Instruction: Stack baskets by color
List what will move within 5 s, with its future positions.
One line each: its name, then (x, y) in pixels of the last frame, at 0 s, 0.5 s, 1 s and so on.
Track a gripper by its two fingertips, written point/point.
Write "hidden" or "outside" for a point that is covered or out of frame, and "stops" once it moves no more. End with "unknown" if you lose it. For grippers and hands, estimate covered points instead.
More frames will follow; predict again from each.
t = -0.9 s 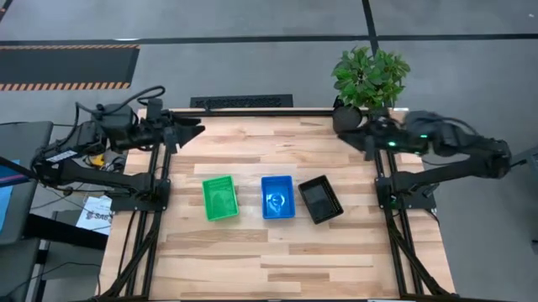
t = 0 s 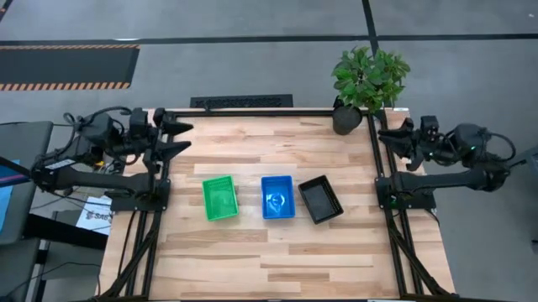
robot's left gripper: (193, 126)/(190, 141) (192, 145)/(187, 157) (190, 155)/(185, 166) (195, 159)/(193, 171) (210, 169)/(207, 180) (209, 163)/(209, 175) stops
robot's right gripper: (377, 136)/(376, 131) (368, 150)/(365, 145) (351, 161)/(349, 156) (342, 176)/(339, 170) (340, 178)/(338, 171) (336, 182)/(335, 175) stops

